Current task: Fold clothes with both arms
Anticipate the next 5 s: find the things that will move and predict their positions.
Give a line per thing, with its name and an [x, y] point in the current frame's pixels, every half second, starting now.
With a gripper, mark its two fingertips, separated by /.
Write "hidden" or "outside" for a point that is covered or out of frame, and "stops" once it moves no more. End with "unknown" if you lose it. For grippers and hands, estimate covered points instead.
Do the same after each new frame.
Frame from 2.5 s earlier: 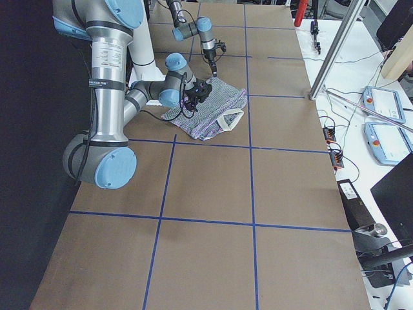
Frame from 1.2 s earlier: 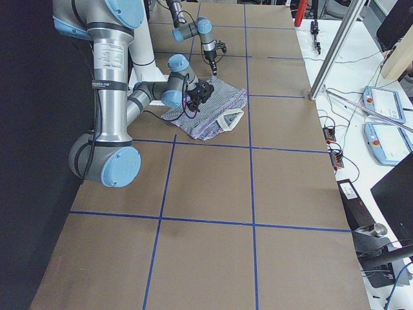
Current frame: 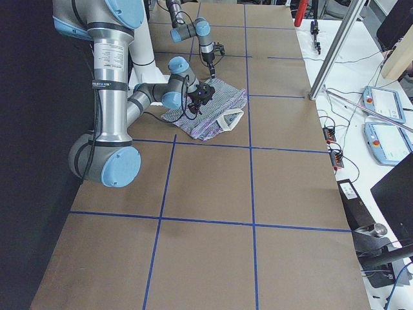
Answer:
striped polo shirt: [208, 108] [217, 103] [226, 97] [234, 91] [237, 90] stops
robot's left gripper: [212, 76]/[213, 79] [213, 77]/[214, 79] [227, 71]/[227, 71] [259, 69]/[259, 69] [274, 70]/[274, 70] [262, 60]/[262, 62] [258, 57]/[259, 59] stops
robot's right gripper: [211, 100]/[201, 114] [211, 101]/[201, 114] [211, 99]/[201, 113] [212, 95]/[203, 109] [213, 89]/[204, 102] [212, 85]/[205, 97] [206, 85]/[204, 95] [207, 89]/[207, 98] [207, 91]/[207, 99] [207, 96]/[207, 105] [207, 102]/[208, 111]

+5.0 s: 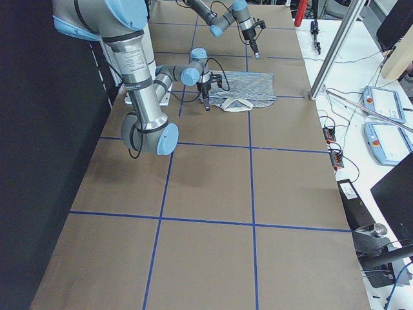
robot's right gripper: [207, 102]/[208, 111] [212, 93]/[213, 102] [213, 90]/[214, 99] [213, 92]/[214, 98] [212, 95]/[212, 95] [210, 101]/[210, 101] [211, 100]/[212, 102] [214, 91]/[216, 99] [211, 91]/[212, 98] [212, 95]/[212, 95] [213, 98]/[213, 98]

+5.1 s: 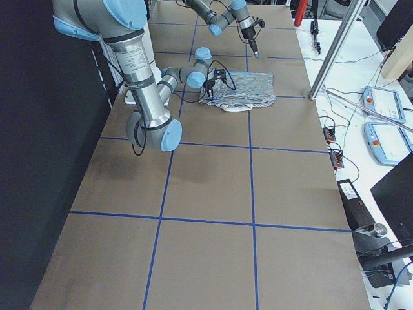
robot's left gripper: [256, 57]/[258, 59] [256, 57]/[258, 59] [256, 57]/[258, 59] [256, 57]/[258, 59] [256, 57]/[258, 58] [256, 57]/[258, 58] [256, 56]/[258, 58] [256, 56]/[257, 58] [256, 56]/[258, 57] [251, 54]/[252, 56] [226, 58]/[229, 59]
robot's right gripper: [212, 99]/[212, 99] [209, 102]/[209, 103] [209, 101]/[210, 104] [213, 96]/[211, 103] [212, 96]/[207, 102] [210, 96]/[204, 104] [210, 98]/[203, 105] [208, 101]/[205, 104] [207, 101]/[207, 101] [208, 97]/[207, 98] [207, 97]/[206, 97]

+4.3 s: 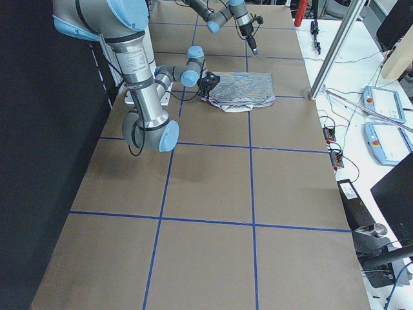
striped polo shirt: [239, 90] [238, 90] [238, 90] [238, 90] [238, 90] [238, 90] [236, 90] [231, 90] [225, 90] [222, 90] [228, 92]
robot's left gripper: [255, 55]/[256, 56] [237, 56]/[240, 56] [211, 65]/[215, 66] [202, 70]/[205, 72] [201, 70]/[204, 73] [200, 71]/[203, 74] [199, 73]/[201, 75] [200, 73]/[200, 73] [198, 67]/[198, 67] [196, 53]/[196, 53] [217, 56]/[217, 56]
robot's right gripper: [208, 99]/[208, 99] [207, 97]/[207, 97] [206, 96]/[206, 97] [206, 97]/[205, 97] [206, 97]/[205, 97] [206, 97]/[205, 97] [206, 97]/[205, 97] [206, 97]/[205, 97] [201, 94]/[201, 94] [196, 85]/[195, 85] [222, 86]/[221, 86]

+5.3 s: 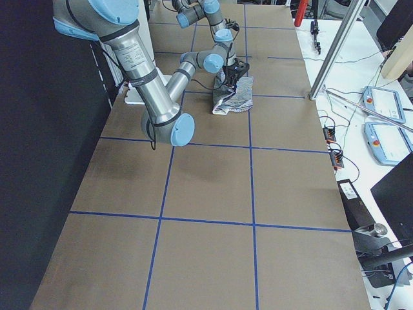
striped polo shirt: [232, 92] [236, 93] [241, 93] stops
robot's left gripper: [227, 59]/[227, 59] [248, 66]/[249, 66] [262, 66]/[264, 69] [257, 59]/[259, 65] [255, 33]/[253, 40] [256, 4]/[251, 11] outside outside outside outside outside
robot's right gripper: [232, 89]/[232, 89] [249, 95]/[249, 96] [267, 100]/[264, 103] [274, 94]/[267, 105] [274, 117]/[269, 130] [271, 159]/[271, 177] [252, 188]/[254, 209] [244, 182]/[245, 204] [243, 182]/[244, 204] [241, 182]/[242, 204] [239, 183]/[240, 205]

